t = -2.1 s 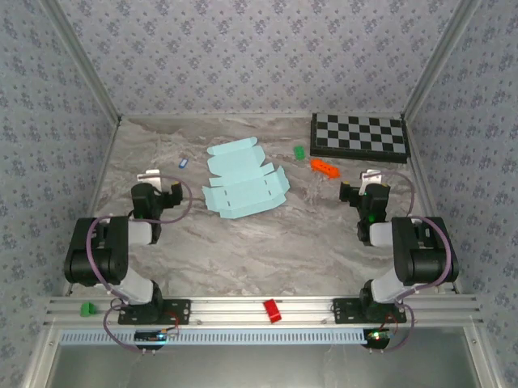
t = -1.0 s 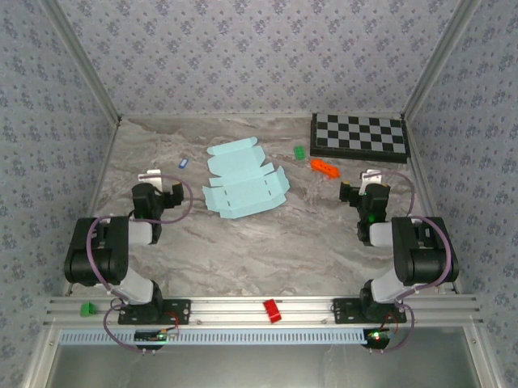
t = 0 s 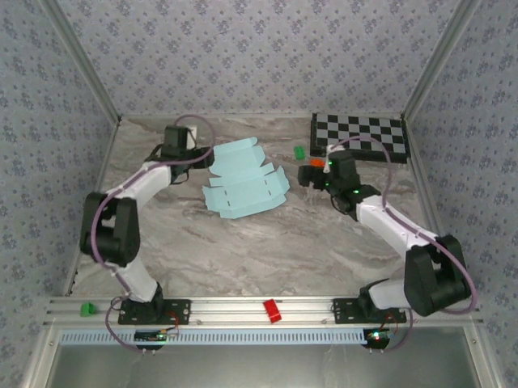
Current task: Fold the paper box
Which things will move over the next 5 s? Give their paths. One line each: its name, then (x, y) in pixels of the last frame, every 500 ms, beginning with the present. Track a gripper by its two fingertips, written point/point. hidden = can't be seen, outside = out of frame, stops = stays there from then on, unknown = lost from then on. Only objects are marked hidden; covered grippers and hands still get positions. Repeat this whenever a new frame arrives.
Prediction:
light blue paper box: (244, 181) (244, 182) (244, 182) (245, 185) (246, 190) (246, 191) (246, 191) (242, 192) (252, 196) stops
robot's left gripper: (193, 156)/(209, 155) (224, 156)/(224, 156) (227, 162)/(227, 162) (225, 171)/(225, 171) (227, 202)/(227, 202) (225, 190)/(225, 190) (219, 180)/(219, 180) (211, 197)/(211, 197) (227, 218)/(227, 218) (247, 221)/(250, 221) (231, 177)/(242, 176)
robot's right gripper: (305, 170)/(331, 172) (260, 184)/(270, 183) (256, 191)/(256, 191) (260, 198)/(260, 198) (270, 193)/(270, 193) (275, 185)/(276, 185) (274, 201)/(274, 201) (271, 196)/(271, 196) (268, 181)/(269, 181) (260, 177)/(261, 177) (261, 175)/(262, 175)

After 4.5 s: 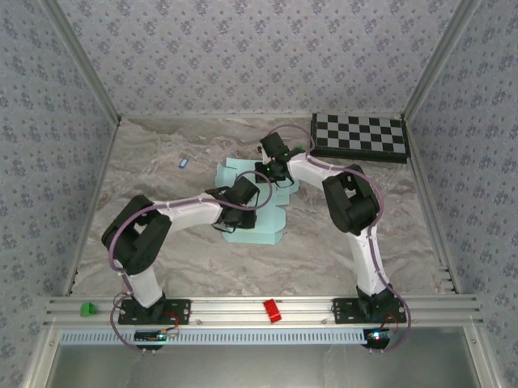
robot's left gripper: (247, 221)/(250, 221) (231, 178)/(242, 177) (224, 160)/(236, 160) (224, 160)/(237, 159) (226, 162)/(237, 161) (232, 161)/(242, 160) (238, 162)/(249, 161) (236, 159)/(250, 159) (205, 162)/(222, 162) (203, 198)/(219, 194) (213, 199)/(225, 196)

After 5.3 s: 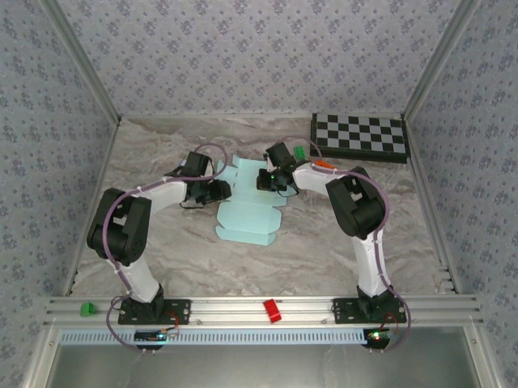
robot's left gripper: (217, 197)/(227, 194) (221, 194)/(230, 191) (231, 193)/(240, 191) (226, 190)/(237, 188) (234, 191)/(234, 191) (238, 206)/(239, 206) (237, 206)/(237, 206) (235, 209)/(235, 209) stops
robot's right gripper: (260, 185)/(260, 185) (260, 185)/(260, 185) (260, 185)/(260, 185) (260, 186)/(260, 186) (261, 182)/(262, 182) (268, 163)/(272, 163) (265, 163)/(275, 161) (265, 159)/(275, 156) (263, 165)/(272, 163) (262, 169)/(269, 168) (264, 169)/(269, 167)

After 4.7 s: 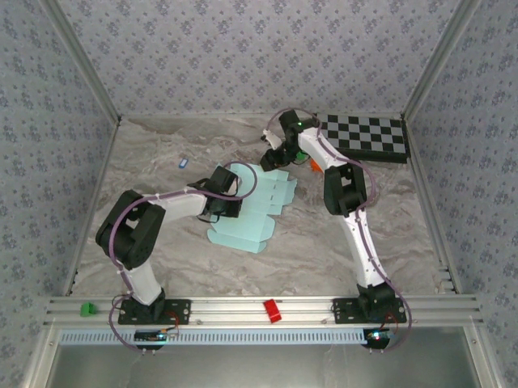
light blue paper box: (251, 204) (250, 204) (249, 203) (247, 198) (246, 190) (244, 190) (241, 191) (239, 192) stops
robot's left gripper: (235, 210)/(235, 210) (235, 210)/(235, 210) (234, 209)/(234, 209) (216, 210)/(227, 209) (219, 215)/(225, 213) (222, 216)/(222, 216) (223, 214)/(223, 214) (224, 214)/(224, 214) (224, 213)/(224, 213) (225, 210)/(227, 209) (193, 185)/(201, 181)
robot's right gripper: (263, 170)/(269, 168) (264, 168)/(267, 166) (265, 165)/(265, 165) (267, 163)/(267, 163) (264, 157)/(264, 157) (261, 160)/(261, 160) (256, 163)/(256, 163) (253, 167)/(253, 166) (249, 169)/(249, 169) stops

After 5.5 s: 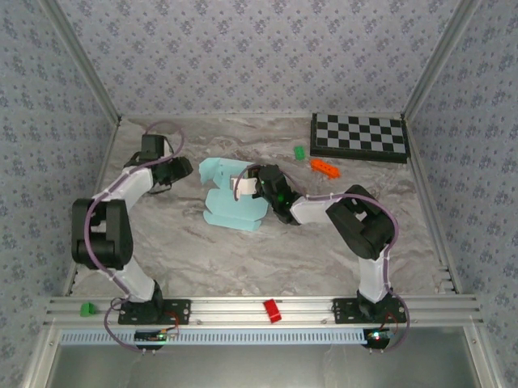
robot's left gripper: (177, 175)/(188, 169) (186, 175)/(196, 171) (195, 176)/(205, 172) (200, 180)/(209, 177) (203, 181)/(212, 177) (210, 175)/(218, 173) (215, 172)/(222, 171) (216, 171)/(224, 171) (217, 169)/(225, 169) (218, 167)/(225, 167) (220, 166)/(225, 167)

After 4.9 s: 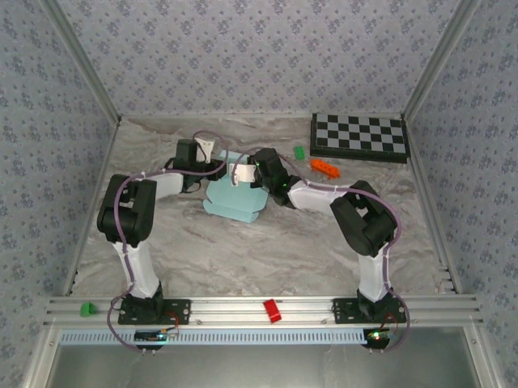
robot's left gripper: (220, 166)/(225, 167) (221, 167)/(222, 167) (218, 172)/(219, 172) (210, 181)/(211, 181) (207, 183)/(208, 183) (209, 186)/(210, 185) stops
robot's right gripper: (249, 162)/(249, 162) (248, 160)/(248, 160) (246, 167)/(251, 152) (254, 152)/(268, 138) (264, 154)/(281, 146) (266, 159)/(269, 158) (265, 161)/(267, 160) (259, 166)/(260, 166) (254, 166)/(255, 166) (262, 165)/(262, 165) (276, 172)/(276, 172)

